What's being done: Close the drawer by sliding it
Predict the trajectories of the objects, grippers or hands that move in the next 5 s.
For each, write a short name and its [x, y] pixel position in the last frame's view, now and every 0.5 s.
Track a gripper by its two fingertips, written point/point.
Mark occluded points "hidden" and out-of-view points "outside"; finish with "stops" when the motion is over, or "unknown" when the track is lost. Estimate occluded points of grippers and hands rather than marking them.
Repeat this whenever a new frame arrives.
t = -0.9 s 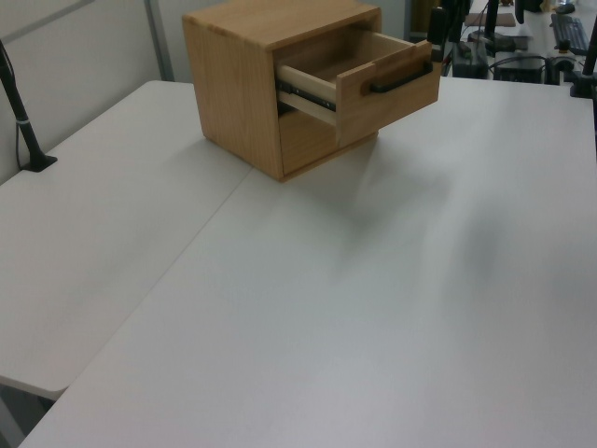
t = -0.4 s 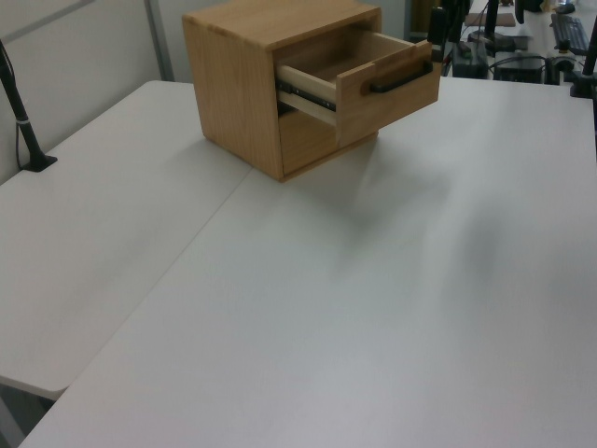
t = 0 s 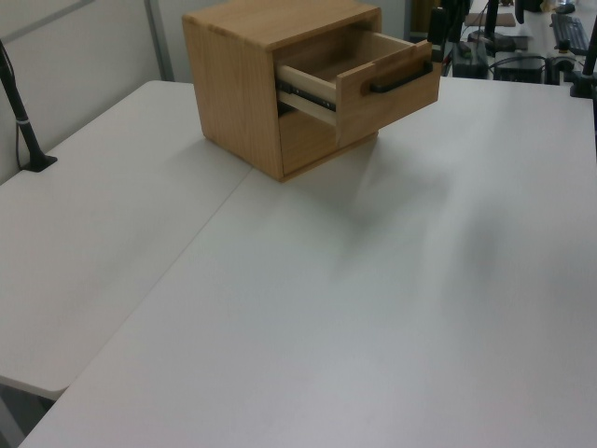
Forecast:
wooden drawer with black handle: [362, 83] [362, 83] [362, 83] [362, 83] [361, 83] [358, 82] [349, 80] [337, 76] [329, 73] [325, 71] [325, 71]
gripper: [453, 43]/[437, 61] [453, 43]/[437, 62] [452, 48]/[436, 65] [448, 68]/[433, 83] [410, 92]/[408, 93] [393, 87]/[393, 87] [381, 86]/[381, 86] [360, 77]/[360, 77] [346, 68]/[346, 68] stops

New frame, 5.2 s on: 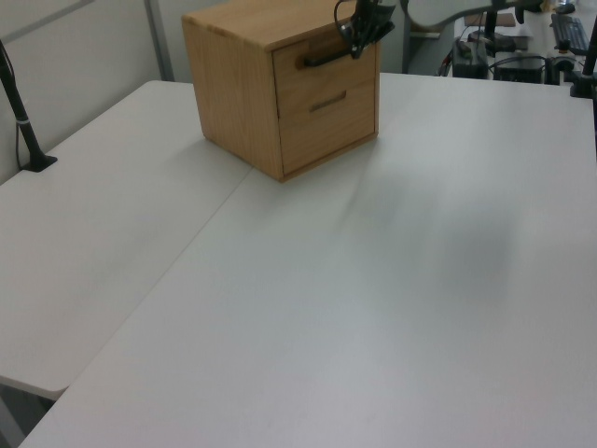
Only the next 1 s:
gripper: [354, 57]/[354, 57] [383, 69]/[383, 69] [432, 72]/[426, 76]

